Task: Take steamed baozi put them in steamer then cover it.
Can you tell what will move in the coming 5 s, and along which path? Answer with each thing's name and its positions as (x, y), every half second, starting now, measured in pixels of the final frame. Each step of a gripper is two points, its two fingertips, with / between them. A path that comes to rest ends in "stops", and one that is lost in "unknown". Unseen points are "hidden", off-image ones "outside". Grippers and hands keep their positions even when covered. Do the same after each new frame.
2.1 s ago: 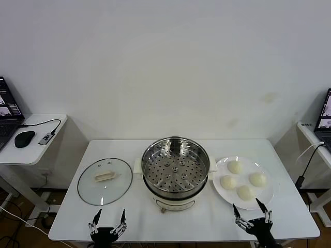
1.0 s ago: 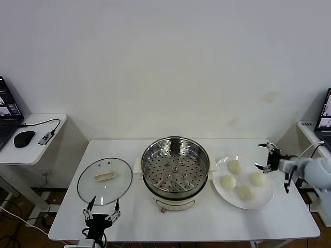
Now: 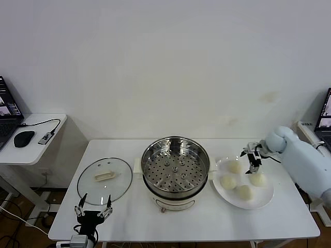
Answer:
white baozi: (235, 167) (235, 167) (235, 167) (232, 162) (220, 142) (208, 123) (181, 141) (177, 150) (170, 152) stops
robot's left gripper: (87, 195)/(110, 196) (86, 194)/(109, 195) (86, 193)/(109, 194) (86, 192)/(109, 194) (88, 194)/(111, 195) (86, 194)/(109, 193) (84, 192)/(107, 190) (83, 190)/(107, 189) (82, 190)/(106, 189) (84, 188)/(108, 188) (85, 186)/(109, 187)
robot's right gripper: (241, 160)/(246, 176) (236, 160)/(240, 175) (236, 162)/(239, 174) (237, 161)/(240, 170) (236, 134)/(239, 144) (199, 122)/(205, 133) (176, 142)/(186, 150) (172, 150)/(183, 155) (164, 150)/(180, 155) (180, 135)/(195, 148) (226, 143)/(235, 163)

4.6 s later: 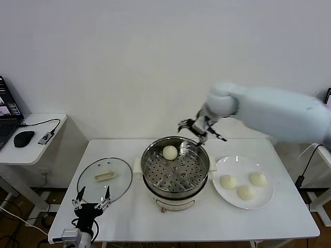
white baozi: (228, 182) (228, 182) (228, 182) (228, 182) (228, 182) (228, 182) (232, 175) (219, 152) (192, 141) (163, 154) (156, 164)
robot's left gripper: (85, 188)/(109, 187) (85, 186)/(109, 187) (83, 186)/(107, 187) (79, 187)/(103, 187) (80, 187)/(103, 187) (81, 188)/(104, 187) (83, 185)/(107, 186) (85, 183)/(108, 183) (82, 181)/(105, 182) stops
robot's right gripper: (189, 133)/(204, 148) (232, 148)/(239, 168) (245, 168)/(252, 188) (235, 170)/(241, 187) (228, 173)/(234, 189) (228, 176)/(232, 189) (233, 170)/(237, 182) (229, 141)/(233, 155) (185, 133)/(188, 148) (161, 152)/(163, 165) (158, 158)/(159, 174)

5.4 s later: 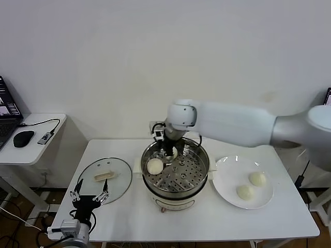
white baozi: (245, 193) (245, 193) (245, 193) (245, 193) (245, 193) (245, 188) (245, 183) (246, 179) (230, 146) (199, 144) (176, 163)
robot's left gripper: (83, 180)/(107, 180) (83, 180)/(107, 180) (77, 183)/(101, 183) (79, 185)/(103, 185) (80, 185)/(103, 186) (80, 185)/(103, 186) (80, 185)/(103, 186) (81, 184)/(105, 185) (83, 183)/(106, 184) (82, 183)/(105, 183) (77, 183)/(101, 184)
robot's right gripper: (163, 149)/(167, 168) (204, 142)/(212, 161) (244, 160)/(253, 179) (253, 178)/(262, 197) (250, 182)/(257, 200) (244, 184)/(249, 200) (244, 188)/(247, 198) (247, 175)/(249, 185) (234, 142)/(237, 152) (190, 138)/(196, 148) (169, 162)/(179, 171)

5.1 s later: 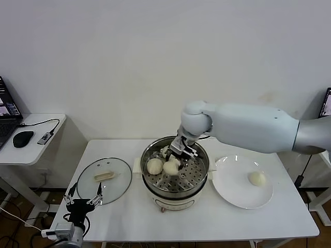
white baozi: (172, 167) (172, 175) (173, 183) stops
white baozi: (258, 179) (258, 179) (258, 179) (258, 179) (258, 179) (258, 179) (258, 179) (257, 178) (257, 175) (254, 167) (221, 158)
robot's left gripper: (77, 184)/(101, 184) (76, 185)/(99, 185) (77, 185)/(101, 185) (76, 180)/(100, 181) (82, 178)/(105, 180) (83, 180)/(107, 182) (80, 181)/(104, 183) (79, 181)/(103, 183) (80, 182)/(103, 184) (80, 181)/(103, 183) (85, 179)/(108, 181)
robot's right gripper: (169, 164)/(180, 172) (170, 174)/(182, 179) (168, 179)/(185, 185) (180, 153)/(197, 166) (229, 147)/(239, 166) (259, 160)/(265, 179) (262, 168)/(265, 185) (256, 172)/(258, 187) (257, 173)/(259, 185) (261, 162)/(263, 174) (232, 135)/(234, 149)

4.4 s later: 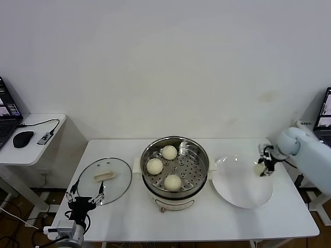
white baozi: (261, 169) (228, 160) (194, 151) (186, 159) (186, 164) stops
robot's left gripper: (79, 181)/(102, 183) (84, 179)/(107, 181) (83, 180)/(106, 181) (79, 180)/(103, 181) (79, 180)/(103, 181) (80, 180)/(103, 181) (81, 179)/(104, 180) (79, 181)/(103, 182) (76, 173)/(100, 178) (83, 166)/(95, 178) (94, 163)/(99, 176)
robot's right gripper: (261, 166)/(262, 178) (241, 138)/(242, 152) (196, 140)/(197, 154) (187, 153)/(187, 167) (187, 158)/(187, 171) (186, 153)/(185, 171) (186, 140)/(182, 159) (198, 122)/(185, 139) (244, 127)/(222, 136) (301, 152)/(274, 152) (325, 169)/(295, 165)

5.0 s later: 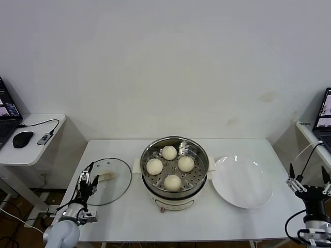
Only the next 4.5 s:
glass lid with cream handle: (104, 181) (104, 181) (104, 181) (104, 181) (104, 181) (103, 181) (97, 176) (105, 171) (122, 167) (139, 163)
robot's left gripper: (94, 163)/(99, 176) (98, 165)/(103, 178) (99, 165)/(104, 178) (101, 161)/(105, 174) (101, 159)/(104, 170) (102, 164)/(103, 168) (100, 162)/(100, 164) (86, 152)/(87, 154) (91, 138)/(92, 140) (126, 142)/(127, 143)
robot's right gripper: (325, 169)/(295, 165) (327, 175)/(297, 171) (327, 179)/(296, 174) (327, 180)/(296, 176) (325, 181)/(295, 177) (323, 182)/(293, 178) (317, 181)/(287, 178) (313, 180)/(283, 178) (305, 180)/(276, 179) (293, 179)/(266, 178)

